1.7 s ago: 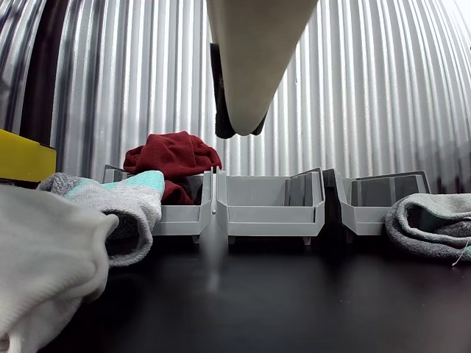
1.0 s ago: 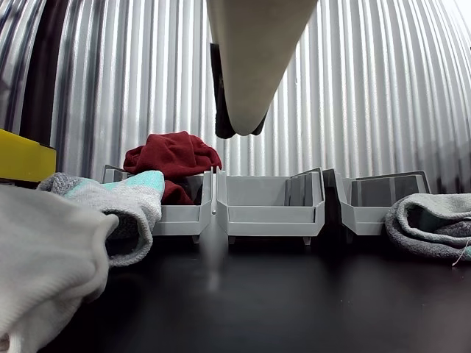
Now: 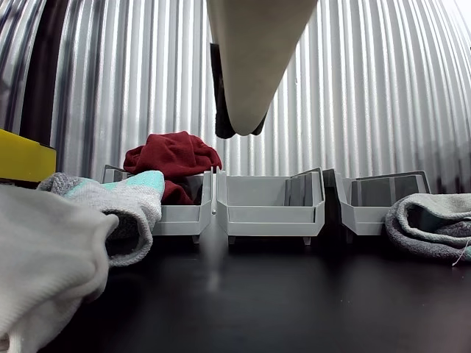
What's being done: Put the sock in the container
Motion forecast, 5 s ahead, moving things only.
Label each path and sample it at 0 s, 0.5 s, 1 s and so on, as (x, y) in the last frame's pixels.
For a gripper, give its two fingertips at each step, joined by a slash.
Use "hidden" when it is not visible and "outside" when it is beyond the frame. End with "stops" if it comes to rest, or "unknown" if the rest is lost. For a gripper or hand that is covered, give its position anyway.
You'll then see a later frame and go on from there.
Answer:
white balled sock: (38, 265) (38, 265) (38, 265) (38, 265) (57, 266) (88, 268) (159, 272) (222, 274) (225, 274) (228, 274) (229, 275)
white robot gripper: (242, 135)/(227, 138) (242, 135)/(227, 138) (242, 135)/(227, 138) (242, 135)/(227, 138) (242, 135)/(227, 138) (242, 92)/(227, 94) (243, 36)/(229, 38) (247, 77)/(232, 76) (249, 134)/(228, 134) (250, 174)/(208, 173) (256, 219)/(173, 190)

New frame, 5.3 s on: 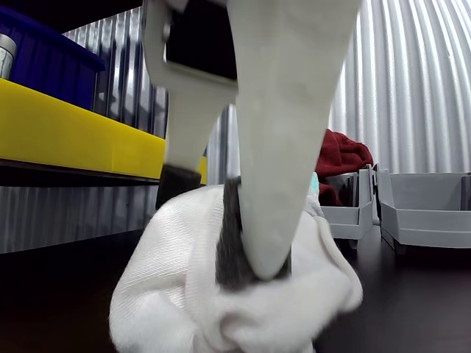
white balled sock: (232, 278) (250, 290) (247, 197) (245, 107) (244, 92) (242, 128) (239, 163) (235, 197) (252, 204) stops
white robot gripper: (257, 283)/(172, 219) (259, 338)/(202, 276) (255, 207)/(228, 195) (247, 115)/(233, 110) (242, 99)/(234, 98) (241, 135)/(233, 133) (239, 159)/(230, 156) (239, 139)/(219, 125) (239, 80)/(232, 81) outside outside

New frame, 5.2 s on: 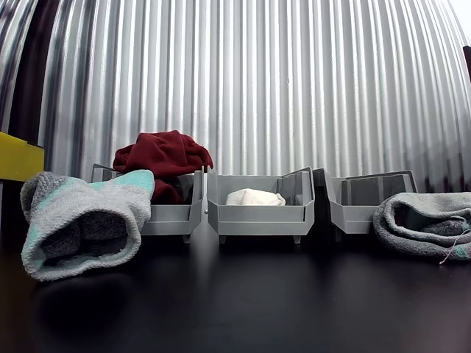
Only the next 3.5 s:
white balled sock: (255, 204) (262, 205) (268, 205) (246, 205) (243, 205) (242, 205) (236, 205) (234, 205)
white robot gripper: outside outside outside (246, 22)/(231, 24) (251, 118)/(233, 124) (252, 159)/(232, 167) (253, 200)/(232, 210) (253, 204)/(233, 213)

